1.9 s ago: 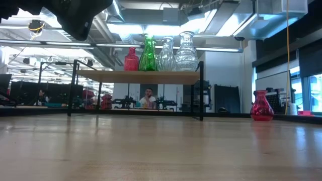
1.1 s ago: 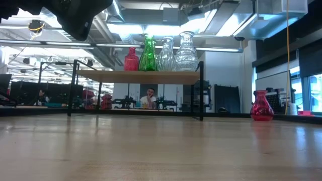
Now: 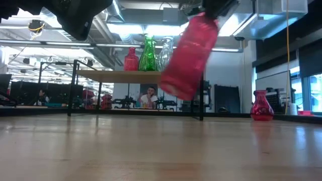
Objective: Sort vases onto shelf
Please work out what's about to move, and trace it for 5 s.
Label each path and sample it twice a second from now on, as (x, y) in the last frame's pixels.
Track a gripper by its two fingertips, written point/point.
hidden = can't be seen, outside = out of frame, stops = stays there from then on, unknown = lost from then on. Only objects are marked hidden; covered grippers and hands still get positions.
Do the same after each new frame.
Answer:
tall ribbed red vase: (190, 55) (163, 60) (178, 79) (167, 88) (154, 89) (149, 89) stops
robot's left gripper: outside (112, 0)/outside (112, 4)/outside (111, 5)/outside (111, 4)/outside (111, 5)/outside (115, 24)/outside (124, 37)/(113, 6) (148, 42)/(150, 19) (152, 57)/(157, 42) (153, 62)/(157, 49)
robot's right gripper: (210, 19)/(210, 20) (180, 27)/(180, 28) (187, 46)/(186, 46) (174, 55)/(174, 56) (159, 51)/(160, 56) (158, 37)/(160, 49) (196, 4)/(193, 15) (294, 41)/(276, 49) (284, 72)/(266, 79) (295, 67)/(273, 77) (285, 67)/(266, 76)

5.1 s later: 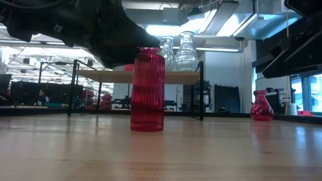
tall ribbed red vase: (148, 88) (148, 88) (149, 88) (145, 58) (126, 35) (108, 23) (101, 23) (98, 36) (109, 34) (118, 42) (126, 50)
robot's left gripper: (154, 59)/(159, 46) (155, 59)/(158, 48) (155, 56)/(158, 49) (152, 35)/(154, 24) (132, 4)/outside (118, 1)/outside (111, 3)/outside (106, 20)/(110, 16) (114, 17)/(119, 13) (121, 27)/(126, 25) (127, 35)/(133, 34)
robot's right gripper: (285, 68)/(266, 76) (285, 71)/(267, 79) (285, 71)/(267, 79) (285, 71)/(267, 79) (284, 71)/(266, 79) (277, 68)/(261, 76) (278, 69)/(262, 76) stops

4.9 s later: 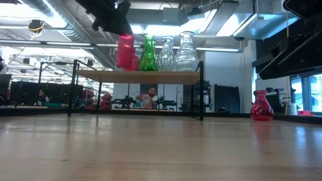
tall ribbed red vase: (126, 50) (127, 54) (128, 55) (128, 55) (127, 55) (127, 55) (127, 55) (127, 55) (127, 55) stops
robot's left gripper: (127, 34)/(133, 33) (129, 40)/(134, 38) (129, 42)/(134, 40) (126, 44)/(135, 41) (125, 37)/(134, 34) (117, 20)/(126, 14) (108, 17)/(106, 1) (107, 51)/(115, 48) (114, 65)/(123, 63) (116, 68)/(126, 68) (121, 62)/(128, 59)
robot's right gripper: (278, 71)/(262, 78) (278, 71)/(262, 78) (278, 71)/(262, 78) (278, 71)/(262, 78) (278, 71)/(262, 78) (285, 72)/(267, 79) (271, 37)/(259, 48) (246, 40)/(242, 47) (246, 47)/(241, 53) (246, 47)/(241, 53) (252, 37)/(249, 42)

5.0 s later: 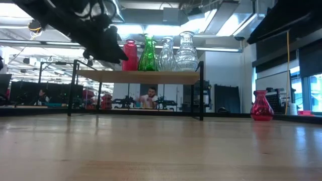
round red glass vase: (262, 107) (262, 107) (262, 107) (262, 107) (262, 107) (261, 102) (235, 80) (189, 75) (167, 86) (166, 93) (166, 97)
robot's left gripper: (120, 63)/(128, 61) (118, 48)/(118, 33) (107, 62)/(104, 47) (111, 55)/(107, 39) (111, 55)/(107, 39) (111, 54)/(107, 38) (105, 47)/(96, 25) (84, 36)/(67, 10) (84, 49)/(69, 29) (85, 48)/(71, 28) (98, 50)/(89, 31)
robot's right gripper: (251, 38)/(248, 43) (259, 61)/(263, 60) (259, 82)/(263, 79) (255, 90)/(260, 88) (255, 101)/(259, 99) (259, 93)/(260, 93) (246, 66)/(246, 66) (192, 51)/(191, 51) (176, 70)/(174, 70) (169, 70)/(165, 71) (208, 12)/(197, 19)

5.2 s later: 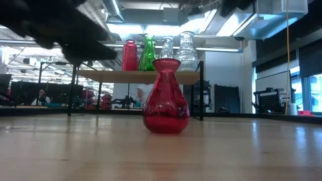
round red glass vase: (166, 99) (166, 99) (165, 99) (149, 71) (127, 33) (126, 41) (126, 48) (127, 55) (128, 57) stops
robot's left gripper: (114, 55)/(105, 37) (147, 88)/(147, 79) (173, 89)/(182, 84) (168, 51)/(172, 44) (129, 14)/(133, 11) (130, 35)/(136, 34) (129, 45)/(135, 44) (129, 52)/(136, 51) (128, 51)/(137, 50) (126, 16)/(135, 9) (116, 11)/(113, 5)
robot's right gripper: (239, 9)/(224, 16) (293, 47)/(272, 51) (291, 53)/(271, 57) (289, 53)/(270, 56) (283, 52)/(267, 55) (283, 52)/(266, 55) (283, 58)/(266, 60) (285, 58)/(267, 60) (285, 57)/(267, 59) (282, 45)/(264, 53) (271, 38)/(263, 41)

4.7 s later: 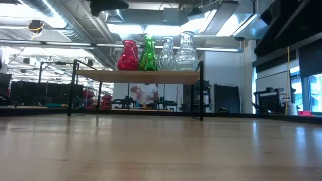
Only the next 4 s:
robot's left gripper: (129, 7)/outside (110, 19)/(108, 16) (107, 28)/(107, 28) (108, 28)/(108, 28) (86, 30)/(86, 30) (80, 38)/(80, 38) (81, 41)/(81, 41) stops
robot's right gripper: (281, 45)/(262, 54) (266, 33)/(265, 34) (240, 57)/(239, 58) (262, 44)/(261, 44) (263, 52)/(262, 52) (260, 49)/(260, 49) stops

